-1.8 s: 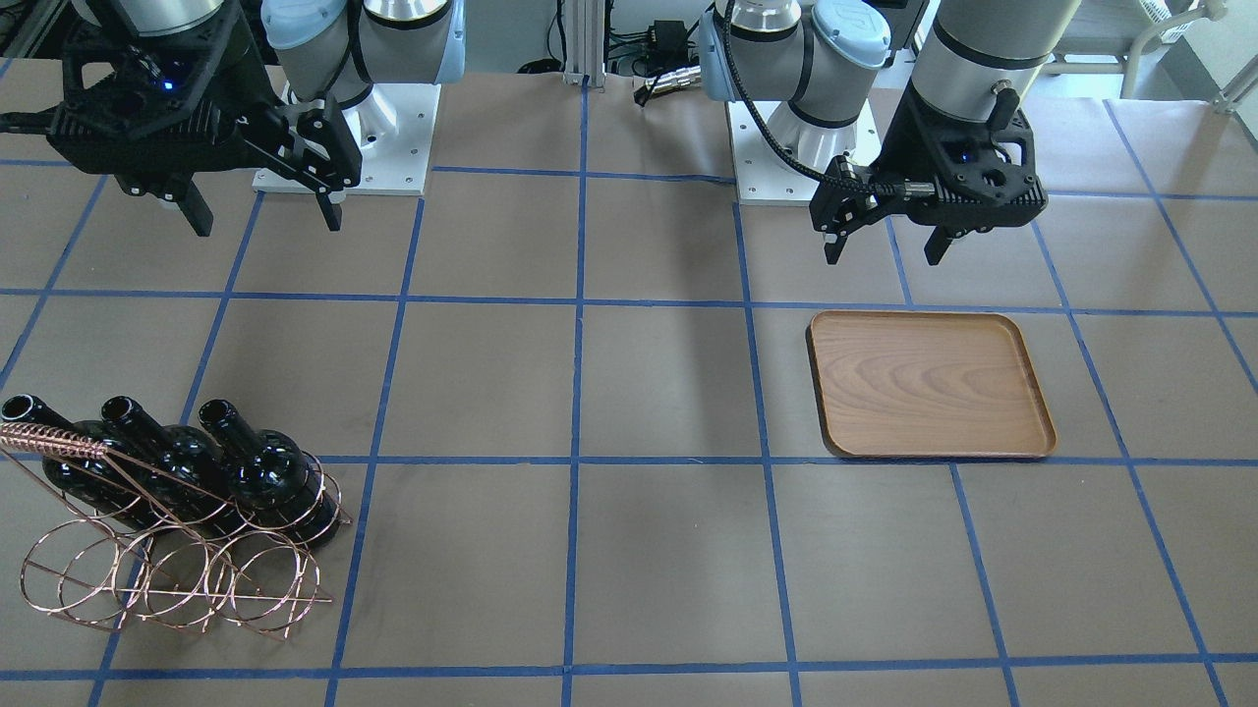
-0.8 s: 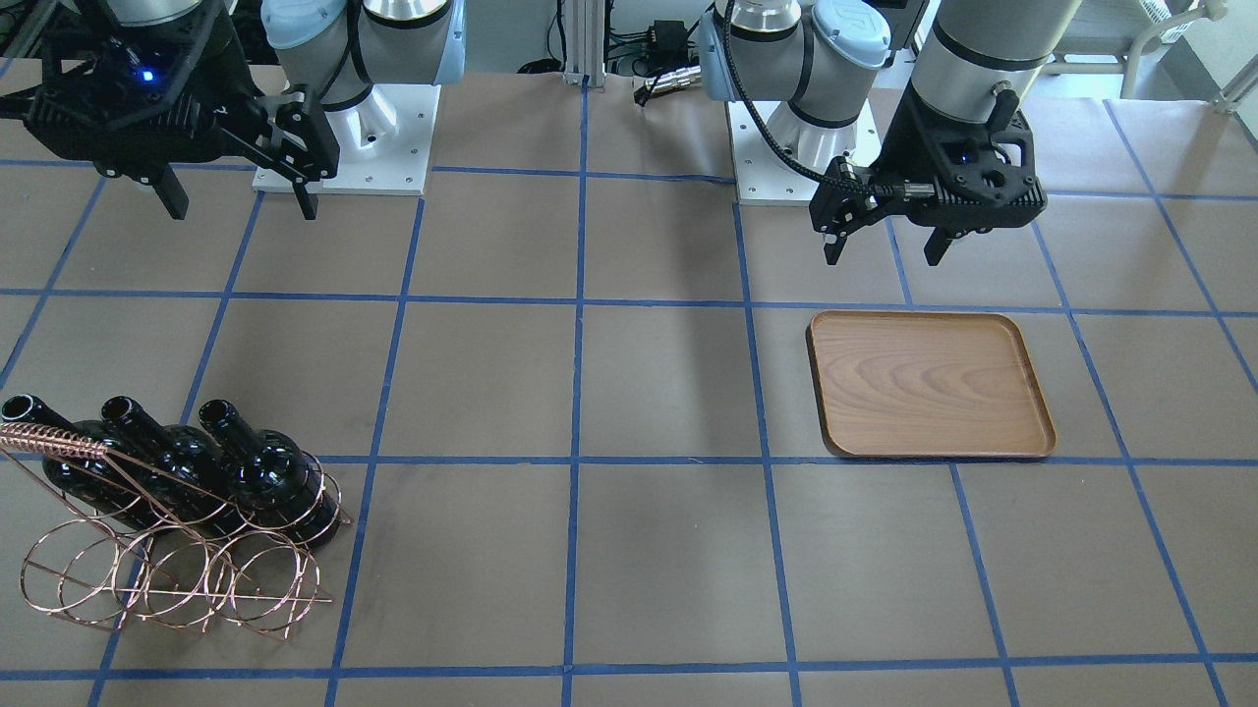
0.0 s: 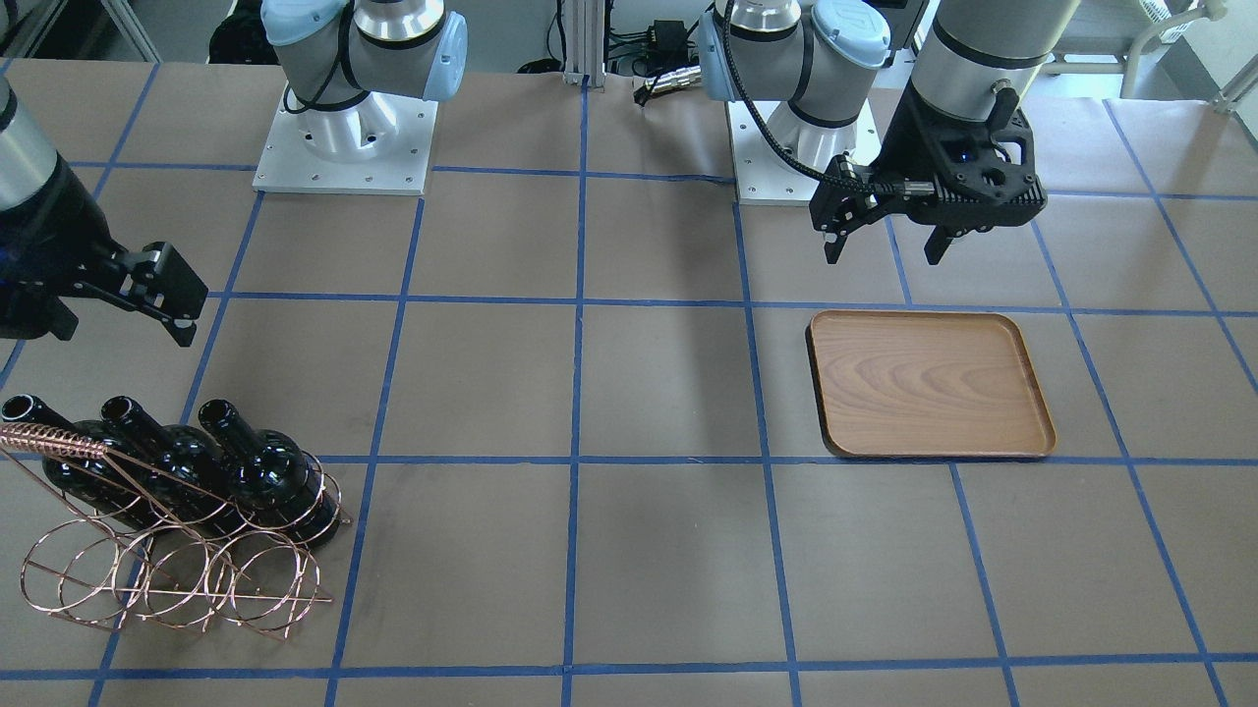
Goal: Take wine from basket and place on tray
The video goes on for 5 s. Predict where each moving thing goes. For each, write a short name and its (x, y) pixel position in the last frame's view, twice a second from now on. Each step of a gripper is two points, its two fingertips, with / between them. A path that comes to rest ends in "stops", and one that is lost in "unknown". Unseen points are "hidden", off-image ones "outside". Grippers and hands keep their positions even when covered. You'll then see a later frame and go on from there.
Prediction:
dark wine bottle: (181, 471) (181, 471) (181, 471) (181, 471) (181, 471) (181, 471) (181, 471) (181, 471) (171, 463) (159, 452) (149, 441)
robot's right gripper: (186, 332)/(77, 324) (172, 386)/(74, 384) (175, 404)/(87, 402) (165, 433)/(88, 433) (170, 433)/(100, 433) (178, 435)/(111, 436) (176, 427)/(130, 428) (172, 424)/(128, 426) (167, 423)/(124, 424) (160, 423)/(124, 424) (102, 381)/(61, 382)

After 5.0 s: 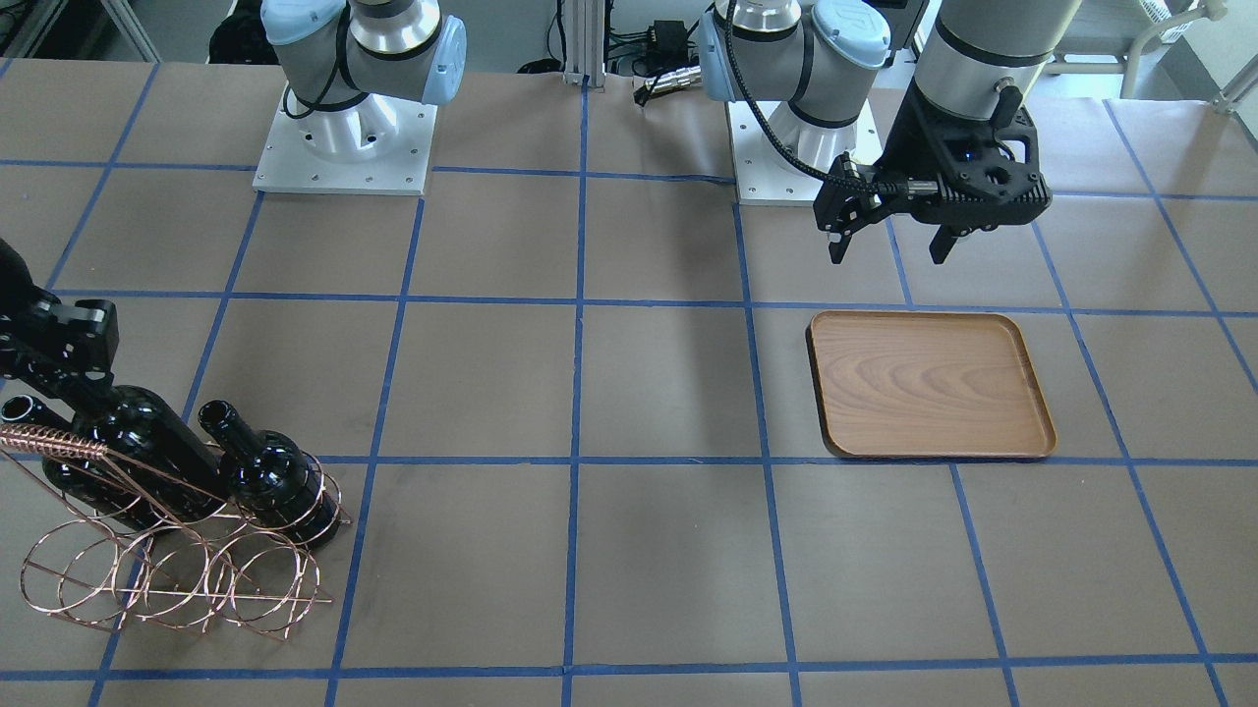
dark wine bottle: (147, 442) (278, 358) (409, 275) (526, 255) (628, 296) (643, 307) stops
robot's left gripper: (929, 258)/(837, 259) (930, 257)/(837, 258) (933, 255)/(840, 257) (939, 245)/(846, 248) (955, 236)/(863, 242) (965, 235)/(874, 242) (966, 239)/(875, 246) (962, 243)/(872, 250) (948, 248)/(859, 253) (840, 238)/(750, 234) (741, 222)/(655, 210)
robot's right gripper: (103, 383)/(62, 384) (89, 222)/(44, 220) (336, 147)/(297, 141) (585, 202)/(554, 193) (658, 246)/(630, 238) (657, 262)/(631, 254) (660, 264)/(634, 255) (677, 271)/(625, 256) (592, 273)/(500, 260) (361, 225)/(253, 214) (333, 208)/(225, 197)

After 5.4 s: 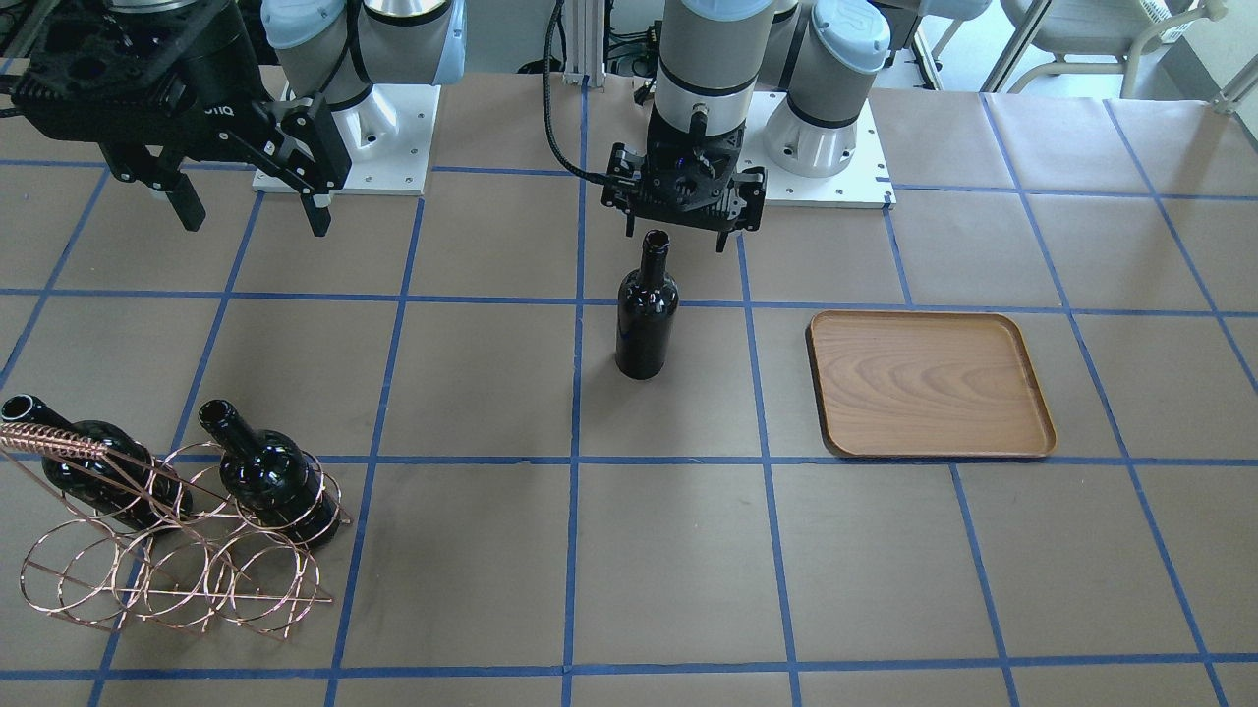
dark wine bottle: (647, 312) (647, 312) (647, 312) (647, 312) (647, 312) (667, 315) (739, 322) (810, 330) (887, 339) (965, 348) (971, 351)
robot's left gripper: (716, 247)/(635, 234) (697, 265)/(624, 252) (687, 269)/(627, 257) (679, 268)/(637, 260) (683, 269)/(631, 259) (672, 268)/(640, 262) (677, 267)/(650, 262) (822, 266)/(790, 262) (1012, 286)/(981, 281) (1043, 298)/(1015, 291) (1034, 314)/(1006, 308)
robot's right gripper: (320, 232)/(206, 225) (327, 252)/(216, 245) stops

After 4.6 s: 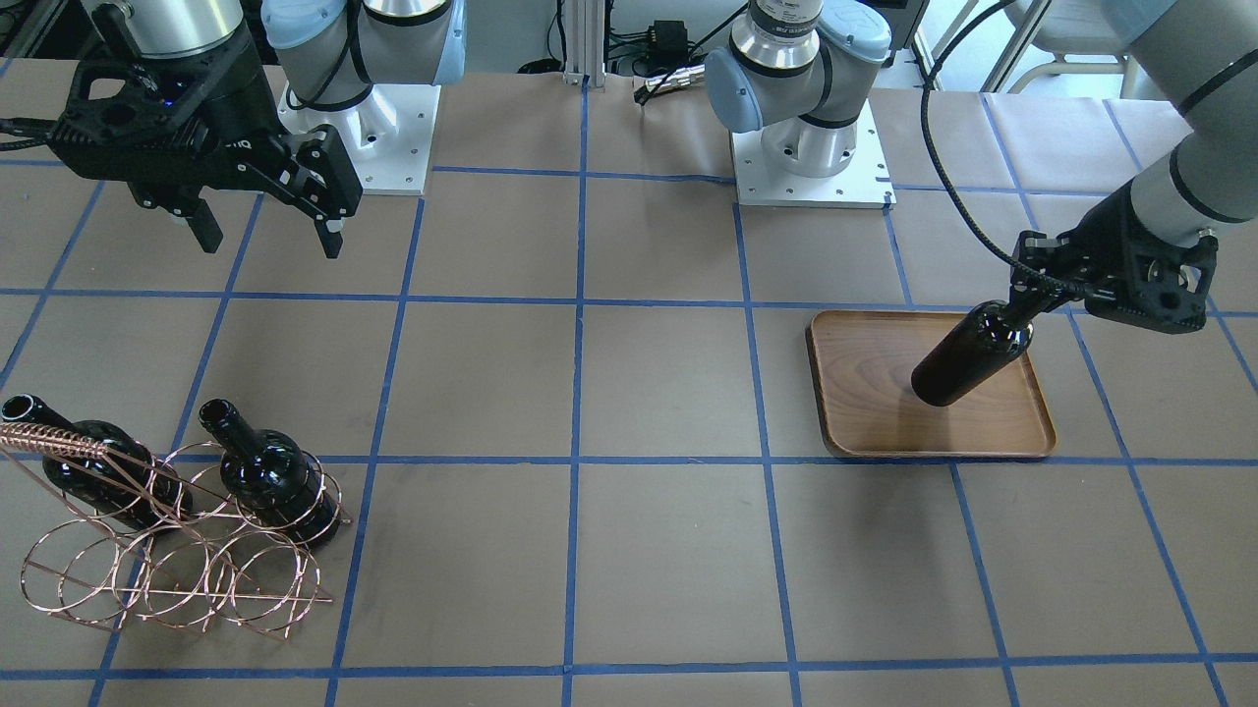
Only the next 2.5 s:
robot's left gripper: (1041, 301)/(1013, 295) (1034, 315)/(1005, 309) (1074, 309)/(999, 298) (1049, 284)/(960, 287) (955, 264)/(861, 262) (906, 251)/(811, 242)

